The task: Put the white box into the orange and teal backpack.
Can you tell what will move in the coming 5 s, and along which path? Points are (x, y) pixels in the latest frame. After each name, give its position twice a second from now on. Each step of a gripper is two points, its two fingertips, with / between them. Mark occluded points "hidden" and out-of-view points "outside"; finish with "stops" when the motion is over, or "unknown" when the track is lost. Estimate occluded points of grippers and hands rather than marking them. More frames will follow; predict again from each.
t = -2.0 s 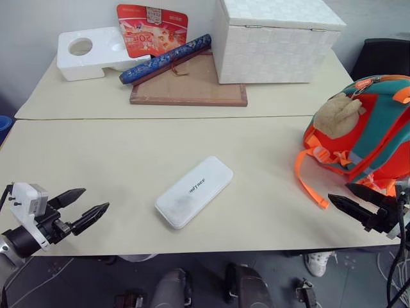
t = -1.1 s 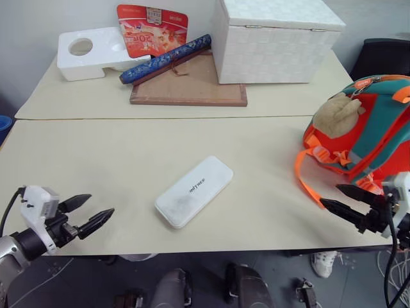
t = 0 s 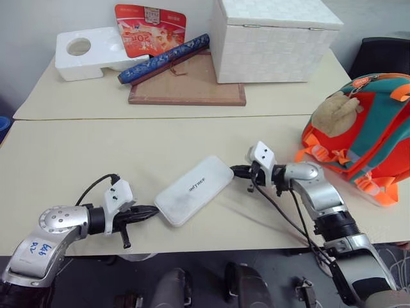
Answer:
white flat box: (194, 191) (197, 191) (199, 191) (202, 191) (199, 185) (192, 172) (193, 142) (185, 130) (172, 117) (162, 82) (200, 117)
orange and teal backpack: (368, 132) (368, 132) (368, 132) (368, 132) (368, 132) (368, 132) (368, 132) (365, 130) (351, 130) (303, 154) (306, 163)
beige plush keychain: (338, 116) (338, 116) (338, 116) (338, 116) (338, 116) (338, 116) (338, 116) (331, 111) (306, 111) (243, 155) (259, 176)
left gripper: (159, 210)/(156, 208) (156, 189)/(154, 186) (163, 189)/(159, 189) (173, 187)/(166, 189) (187, 185)/(181, 189) (177, 174)/(173, 179) (178, 148)/(174, 154) (170, 138)/(167, 144) (158, 126)/(156, 132) (144, 93)/(142, 99) (177, 132)/(174, 130)
right gripper: (230, 169)/(232, 167) (238, 194)/(240, 191) (240, 196)/(242, 193) (243, 200)/(244, 197) (240, 200)/(242, 197) (290, 200)/(297, 191) (359, 178)/(384, 176) (331, 145)/(351, 146) (308, 152)/(325, 148) (293, 206)/(307, 184) (293, 216)/(307, 194)

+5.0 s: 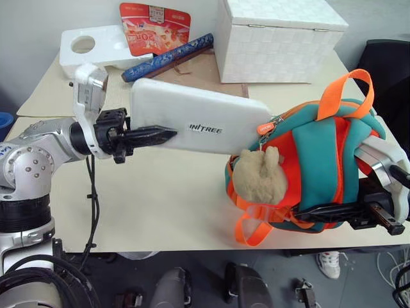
white flat box: (200, 117) (188, 93) (201, 112) (215, 128) (215, 114) (217, 133) (225, 112) (225, 102) (241, 118) (257, 136) (275, 153)
orange and teal backpack: (306, 163) (305, 159) (307, 159) (311, 163) (311, 162) (312, 158) (315, 157) (318, 158) (316, 158) stops
beige plush keychain: (259, 176) (258, 168) (259, 164) (261, 169) (256, 171) (254, 171) (247, 144) (259, 151) (257, 156) (256, 163) (252, 166)
left gripper: (177, 132)/(174, 130) (164, 109)/(161, 109) (179, 127)/(176, 124) (193, 144)/(190, 139) (194, 124)/(192, 119) (195, 146)/(192, 141) (205, 123)/(202, 119) (206, 111)/(204, 107) (222, 127)/(221, 122) (241, 144)/(241, 138) (257, 163)/(258, 149)
right gripper: (293, 216)/(307, 194) (290, 210)/(304, 190) (288, 209)/(303, 189) (292, 214)/(306, 193) (291, 212)/(306, 191) (287, 205)/(301, 185) (287, 210)/(302, 189) (289, 214)/(304, 193) (291, 213)/(306, 192) (294, 212)/(308, 191) (290, 211)/(304, 190)

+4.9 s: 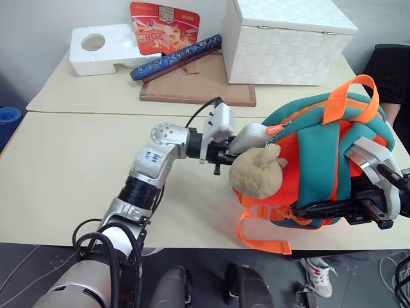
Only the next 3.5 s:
orange and teal backpack: (315, 160) (309, 157) (310, 156) (308, 156) (301, 159) (298, 152) (300, 151) (302, 152)
beige plush keychain: (257, 171) (239, 151) (241, 159) (227, 154) (198, 137) (206, 162) (205, 177) (213, 178)
left gripper: (260, 162)/(261, 155) (245, 162)/(247, 128) (229, 151)/(230, 115) (233, 168)/(234, 142) (200, 146)/(198, 124) (207, 169)/(206, 151) (196, 187)/(196, 164) (168, 185)/(165, 157)
right gripper: (291, 212)/(306, 191) (285, 208)/(299, 187) (282, 206)/(296, 186) (279, 205)/(294, 185) (283, 210)/(298, 190) (288, 197)/(304, 179) (302, 192)/(319, 174) (330, 188)/(340, 164)

